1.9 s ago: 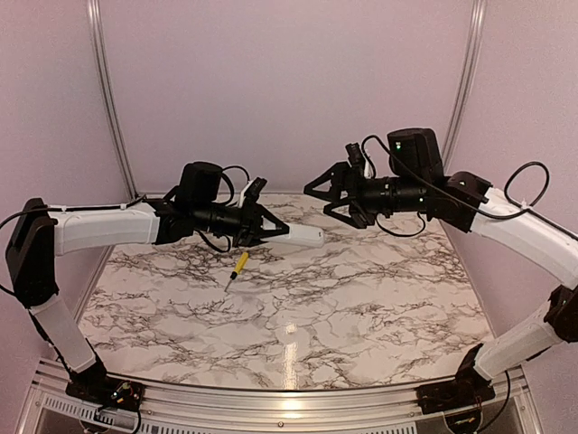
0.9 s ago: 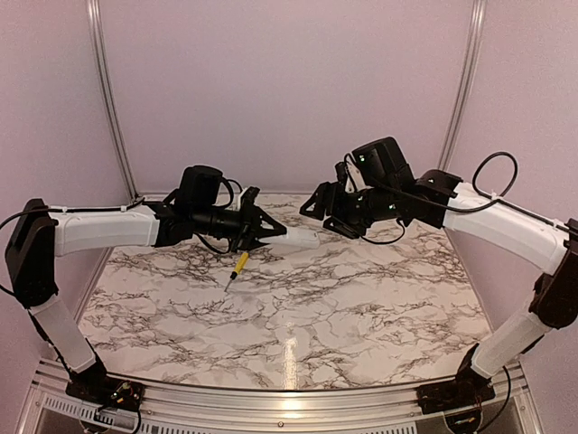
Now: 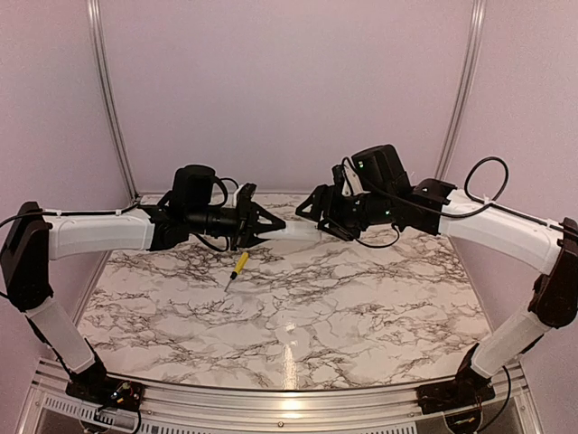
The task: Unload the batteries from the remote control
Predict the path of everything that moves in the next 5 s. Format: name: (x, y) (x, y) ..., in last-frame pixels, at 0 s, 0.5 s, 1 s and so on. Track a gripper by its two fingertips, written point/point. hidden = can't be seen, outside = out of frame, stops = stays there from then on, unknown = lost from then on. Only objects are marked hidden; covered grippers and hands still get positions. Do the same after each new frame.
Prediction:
white remote control: (289, 231) (288, 231) (287, 231) (285, 227) (282, 226) (280, 226) (278, 229) (276, 236) (278, 243) (277, 248) (274, 253)
white battery cover: (303, 226) (302, 226) (301, 226) (298, 222) (295, 220) (292, 220) (291, 224) (290, 229) (350, 333) (375, 367) (375, 367)
small black battery: hidden hidden hidden hidden hidden hidden hidden (290, 238) (291, 241) (290, 246) (286, 252)
robot's left gripper: (281, 232)/(284, 226) (281, 232)/(284, 226) (280, 233)/(282, 227) (278, 230)/(280, 224) (275, 229)/(277, 223) (273, 229)/(275, 224) (272, 231)/(273, 226) (269, 237)/(271, 232) (271, 245)/(273, 241) (269, 248)/(271, 244) (265, 252)/(267, 248)
robot's right gripper: (298, 211)/(318, 225) (296, 211)/(316, 226) (298, 210)/(314, 226) (300, 203)/(313, 222) (299, 197)/(309, 218) (300, 195)/(307, 218) (299, 197)/(306, 219) (297, 201)/(305, 223) (285, 204)/(290, 227) (284, 204)/(290, 227) (285, 211)/(294, 233)

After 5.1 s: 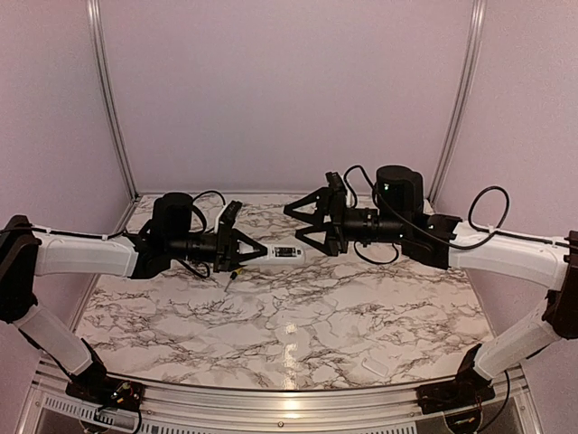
white remote control: (273, 254) (270, 265) (270, 284) (272, 298) (273, 302) (272, 307) stops
small black battery: (285, 254) (283, 265) (283, 285) (285, 299) (286, 303) stops
robot's left gripper: (263, 255)/(266, 252) (261, 266)/(263, 262) (262, 285)/(265, 282) (267, 298)/(270, 295) (266, 301)/(272, 298) (258, 307)/(272, 300) (245, 303)/(268, 298) (230, 273)/(257, 275) (198, 245)/(230, 253) (207, 269)/(230, 280) (221, 270)/(236, 279)
robot's right gripper: (285, 210)/(296, 234) (294, 209)/(311, 234) (302, 208)/(319, 234) (303, 214)/(322, 238) (303, 214)/(322, 239) (305, 214)/(324, 239) (307, 212)/(326, 237) (314, 211)/(332, 236) (318, 211)/(335, 236) (326, 211)/(342, 237) (334, 217)/(350, 242)

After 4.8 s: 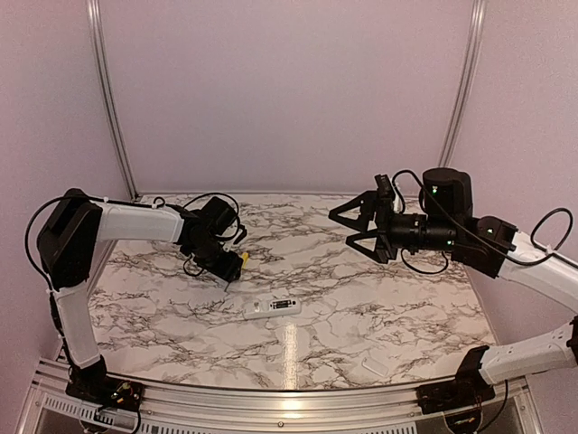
yellow-handled screwdriver: (237, 270) (237, 270) (237, 270) (235, 258) (231, 236) (227, 230) (227, 231) (242, 245) (256, 251) (266, 247) (271, 246)
robot's left gripper: (220, 268)/(238, 277) (227, 273)/(238, 278) (231, 276)/(235, 278) (228, 269)/(231, 271) (221, 242)/(225, 245) (213, 237)/(216, 241) (218, 236)/(221, 240) (234, 247)/(236, 253) (247, 249)/(249, 255) (255, 245)/(257, 251) (262, 244)/(263, 250)
robot's right gripper: (331, 214)/(347, 239) (336, 219)/(352, 245) (337, 219)/(353, 245) (336, 219)/(353, 245) (337, 215)/(355, 244) (334, 217)/(353, 250) (322, 215)/(338, 255) (288, 222)/(304, 266) (279, 212)/(288, 254) (275, 222)/(281, 254) (275, 228)/(280, 252)

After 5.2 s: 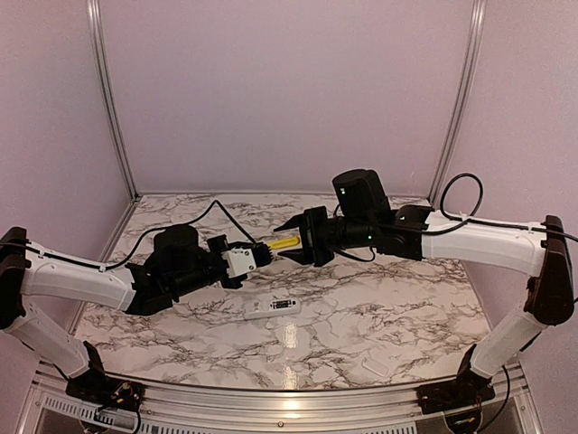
yellow-handled screwdriver: (273, 246) (274, 246) (275, 247) (276, 247) (277, 250) (279, 256) (303, 255) (324, 258) (315, 272) (306, 279) (304, 285)
robot's left gripper: (262, 245)/(264, 251) (263, 245)/(265, 251) (263, 246)/(265, 252) (264, 246)/(265, 252) (261, 237)/(268, 261) (244, 220)/(262, 265) (223, 223)/(246, 264) (206, 225)/(238, 248) (216, 272)/(240, 281) (222, 301)/(244, 306) (236, 302)/(253, 304)
robot's right gripper: (276, 231)/(280, 251) (277, 233)/(280, 249) (277, 236)/(280, 250) (277, 242)/(279, 250) (277, 243)/(278, 250) (283, 249)/(285, 255) (312, 245)/(315, 251) (328, 249)/(333, 251) (320, 268)/(325, 268) (301, 273)/(307, 273) (304, 277)/(309, 277)

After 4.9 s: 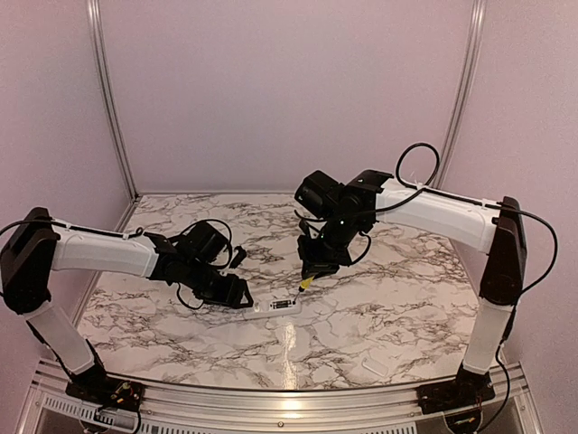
robot's left gripper: (234, 302)/(252, 304) (236, 310)/(251, 311) (239, 308)/(253, 310) (239, 311)/(252, 312) stops
robot's right gripper: (304, 277)/(310, 277) (302, 278)/(308, 279) (302, 280)/(307, 280) (300, 282)/(306, 282) (299, 281)/(305, 282) (300, 282)/(305, 283) (300, 283)/(306, 284) stops

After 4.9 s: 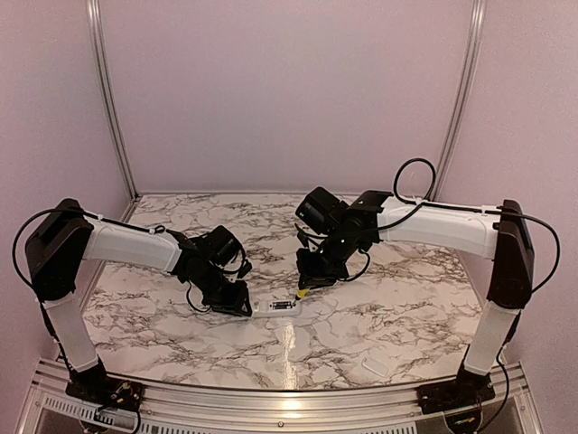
yellow-handled screwdriver: (301, 294) (302, 295) (302, 295) (297, 293) (281, 287) (281, 287) (287, 276) (299, 270) (319, 279) (334, 285) (334, 285)
small black battery: (283, 307) (282, 308) (282, 308) (281, 308) (276, 335) (288, 356) (294, 366) stops
robot's left gripper: (241, 314)/(250, 314) (240, 314)/(250, 314) (240, 314)/(249, 314) (240, 314)/(248, 314) (240, 314)/(249, 315) (239, 314)/(251, 315) (232, 305)/(260, 310) (234, 266)/(258, 281) (248, 267)/(253, 301) (255, 292)/(251, 321) (254, 298)/(252, 324)
robot's right gripper: (300, 288)/(305, 288) (300, 289)/(305, 289) (299, 289)/(305, 289) (296, 286)/(301, 286) (284, 279)/(289, 280) (284, 279)/(289, 279) (289, 271)/(294, 272) (300, 263)/(305, 264) (314, 268)/(319, 269) (337, 277)/(342, 279) (337, 277)/(342, 279)

